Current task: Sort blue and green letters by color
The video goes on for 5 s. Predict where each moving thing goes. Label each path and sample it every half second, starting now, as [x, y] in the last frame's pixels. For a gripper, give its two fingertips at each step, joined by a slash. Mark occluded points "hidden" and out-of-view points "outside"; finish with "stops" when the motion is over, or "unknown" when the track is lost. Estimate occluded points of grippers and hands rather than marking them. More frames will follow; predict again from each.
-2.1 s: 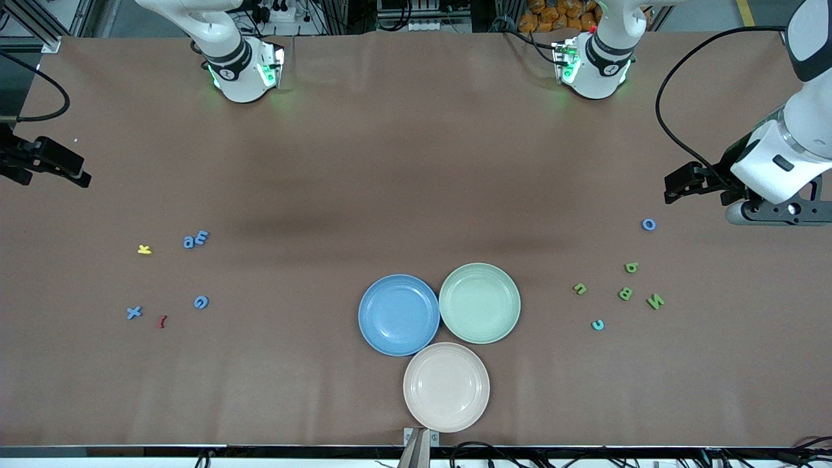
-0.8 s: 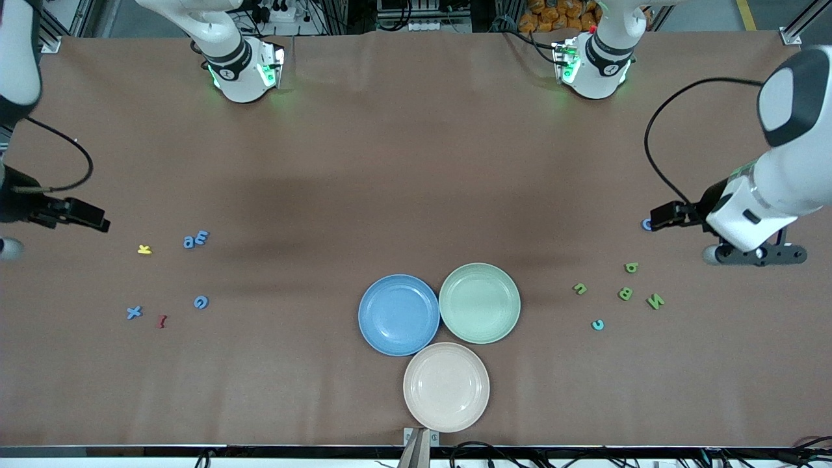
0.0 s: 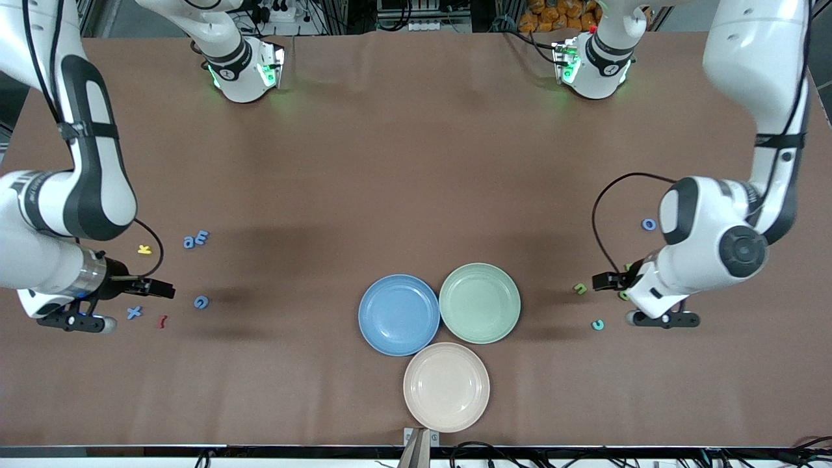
blue letter g: [200, 302] [200, 302] [200, 302] [200, 302] [200, 302] [200, 302] [200, 302] [203, 303] [212, 303] [241, 304] [294, 307]
green letter u: [580, 289] [580, 289] [580, 289] [580, 289] [580, 289] [575, 289] [567, 290] [534, 286] [499, 284] [488, 285] [489, 285]
robot's left gripper: [596, 288]/[634, 288] [565, 291]/[599, 293] [561, 287]/[594, 290] [564, 287]/[590, 290] [573, 290]/[586, 292] [577, 291]/[589, 293] [577, 294]/[590, 296] [534, 290]/[548, 291] [488, 281]/[500, 280] [483, 288]/[515, 284] [533, 292]/[569, 292]
robot's right gripper: [134, 289]/[171, 294] [159, 291]/[189, 304] [173, 291]/[201, 308] [183, 294]/[210, 311] [190, 298]/[217, 313] [191, 299]/[218, 314] [187, 300]/[215, 313] [193, 301]/[212, 309] [201, 300]/[212, 304] [233, 302]/[243, 308] [288, 299]/[297, 307]

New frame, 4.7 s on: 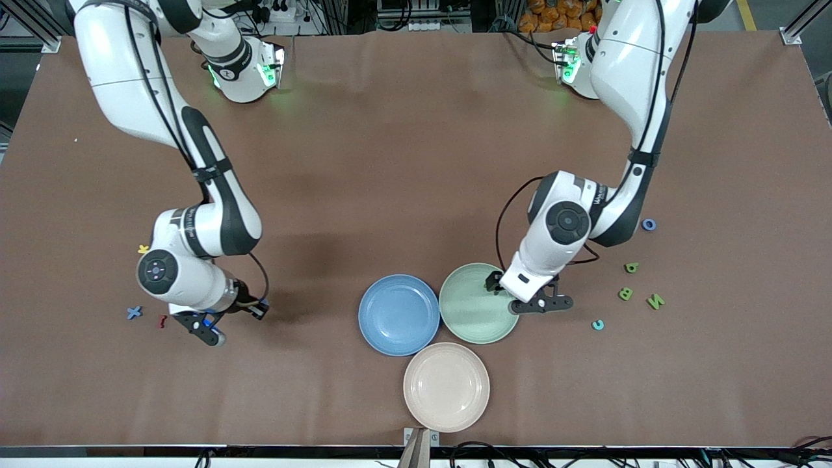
blue letter g: [261, 306] [318, 308] [372, 312] [387, 320] stops
green letter B: [625, 294] [625, 294] [625, 294] [625, 294] [625, 294] [625, 294] [618, 296] [599, 300] [562, 298] [516, 291] [498, 290]
robot's left gripper: [496, 291]/[532, 289] [565, 293]/[602, 292] [622, 289]/[659, 293] [617, 293]/[652, 297] [614, 292]/[648, 296] [617, 292]/[633, 294] [610, 294]/[623, 295] [595, 300]/[607, 301] [545, 298]/[558, 296] [496, 286]/[509, 284] [491, 291]/[519, 284]
robot's right gripper: [256, 302]/[265, 309] [313, 297]/[321, 307] [370, 306]/[374, 318] [382, 303]/[390, 324] [335, 306]/[352, 333] [268, 290]/[292, 310] [236, 261]/[265, 274] [200, 246]/[230, 254] [194, 232]/[224, 238] [181, 227]/[210, 232] [193, 233]/[222, 238]

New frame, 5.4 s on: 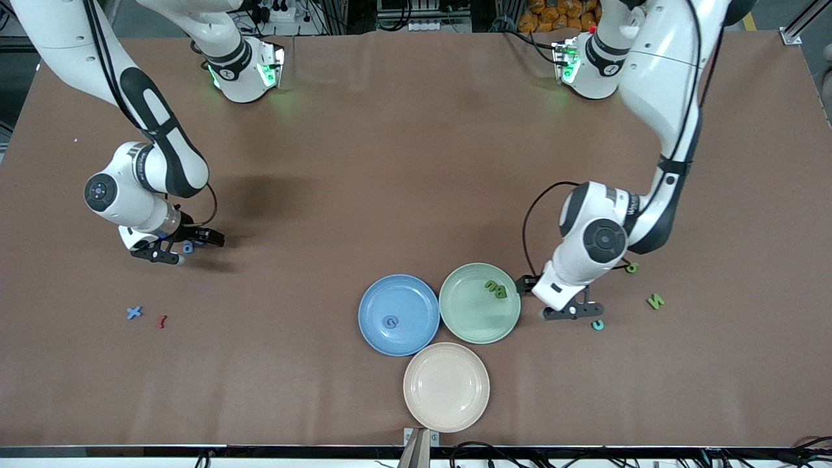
blue letter E: [202, 237] [202, 237] [202, 237] [205, 239] [222, 251] [265, 268] [320, 285] [362, 300] [378, 306] stops
green letter p: [632, 268] hidden hidden hidden [632, 268] [632, 268] [632, 268] [632, 268] [613, 276] [562, 281] [507, 287]
robot's left gripper: [525, 292]/[560, 288] [573, 287]/[609, 288] [607, 279]/[642, 283] [614, 276]/[650, 280] [614, 267]/[649, 271] [615, 263]/[648, 266] [618, 263]/[643, 266] [625, 266]/[638, 267] [612, 274]/[624, 275] [554, 280]/[566, 279] [492, 283]/[505, 280]
robot's right gripper: [192, 237]/[221, 243] [193, 237]/[222, 242] [200, 238]/[216, 241] [205, 239]/[213, 240] [219, 254]/[228, 256] [258, 269]/[266, 273] [318, 283]/[325, 290] [360, 301]/[365, 309] [374, 299]/[384, 318] [334, 299]/[355, 323] [267, 288]/[296, 301]

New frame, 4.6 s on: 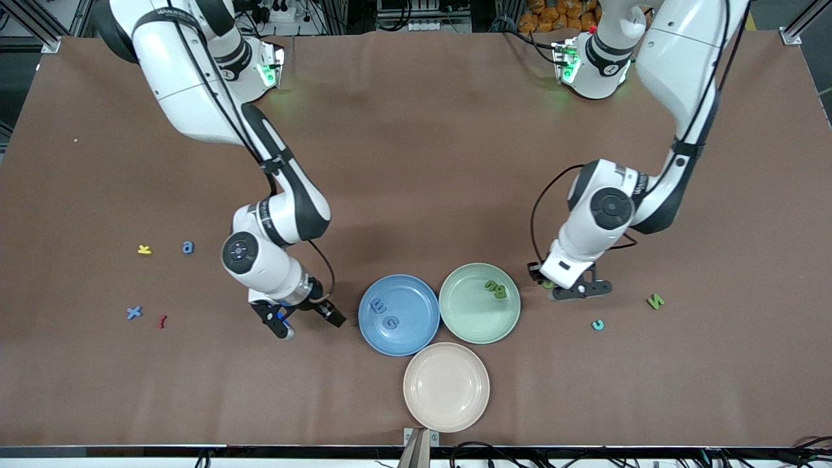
blue letter a: [189, 247] hidden hidden hidden [189, 247] [189, 247] [189, 247] [189, 247] [189, 247] [213, 260] [241, 276]
green letter p: [547, 282] [494, 288] [485, 297] stops
green letter N: [655, 302] [655, 302] [655, 302] [655, 302] hidden [655, 302] [656, 302] [656, 303] [657, 304] [614, 303] [565, 301]
robot's left gripper: [538, 281]/[550, 279] [485, 285]/[498, 282] [490, 288]/[517, 283] [552, 298]/[588, 295] [615, 300]/[651, 300] [639, 297]/[674, 295] [642, 297]/[677, 294] [647, 299]/[666, 298] [648, 300]/[661, 299] [626, 307]/[639, 306] [568, 302]/[580, 300]
robot's right gripper: [320, 298]/[342, 320] [249, 284]/[279, 294] [207, 270]/[240, 269] [171, 262]/[204, 255] [169, 250]/[201, 242] [170, 245]/[202, 238] [171, 248]/[203, 241] [177, 248]/[203, 243] [184, 247]/[193, 246] [197, 263]/[206, 262] [230, 278]/[240, 277]

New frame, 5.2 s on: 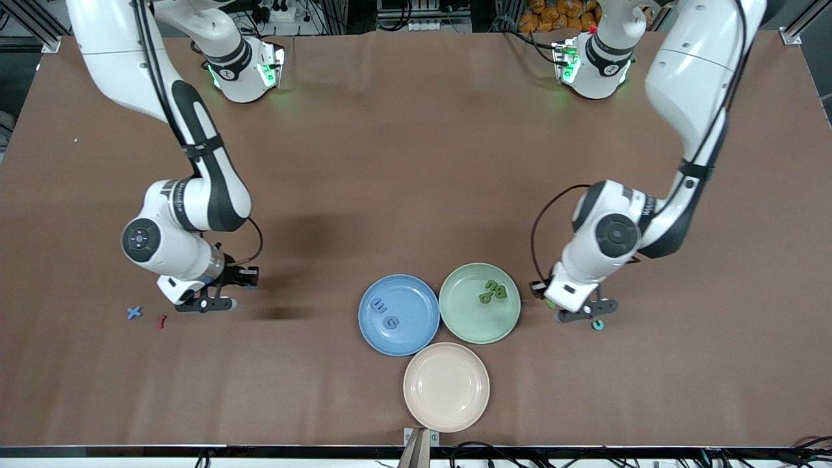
blue letter a: [251, 281] [309, 284] [352, 291] [382, 304] [390, 308] stops
green letter N: [549, 300] [498, 287] [499, 294] stops
robot's left gripper: [541, 296]/[554, 293] [493, 281]/[505, 277] [489, 287]/[512, 278] [492, 291]/[525, 279] [542, 303]/[577, 296] [603, 306]/[639, 304] [628, 307]/[665, 303] [655, 287]/[696, 281] [671, 236]/[719, 231] [693, 203]/[745, 197] [700, 197]/[749, 192]
robot's right gripper: [245, 282]/[254, 282] [304, 285]/[312, 286] [349, 285]/[356, 291] [382, 297]/[387, 305] [377, 289]/[393, 313] [336, 292]/[357, 316] [271, 293]/[298, 307] [189, 301]/[221, 300] [142, 300]/[179, 293] [120, 302]/[158, 295] [108, 306]/[145, 298]

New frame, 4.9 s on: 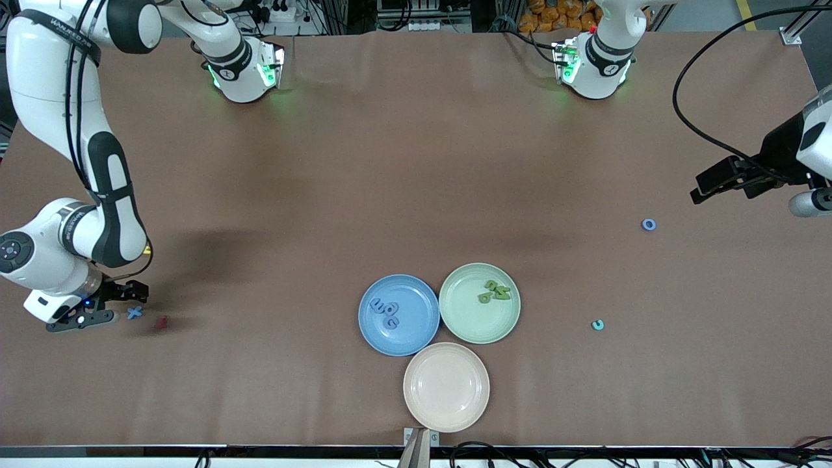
blue letter x: [134, 312] [134, 312] [134, 312] [134, 312] [134, 312] [134, 312] [137, 313] [178, 323] [249, 319] [310, 317] [368, 317]
robot's left gripper: [695, 199]/[744, 194] [711, 182]/[762, 178] [699, 181]/[750, 178] [700, 187]/[751, 183] [699, 189]/[750, 185] [700, 192]/[751, 188] [700, 195]/[750, 190] stops
robot's right gripper: [105, 307]/[143, 300] [121, 307]/[156, 298] [119, 311]/[154, 302] [123, 313]/[156, 304] [123, 314]/[157, 305] [131, 315]/[148, 310] [134, 316]/[147, 313] [173, 325]/[185, 323] [238, 320]/[250, 322] [340, 300]/[349, 306] [395, 302]/[402, 314]

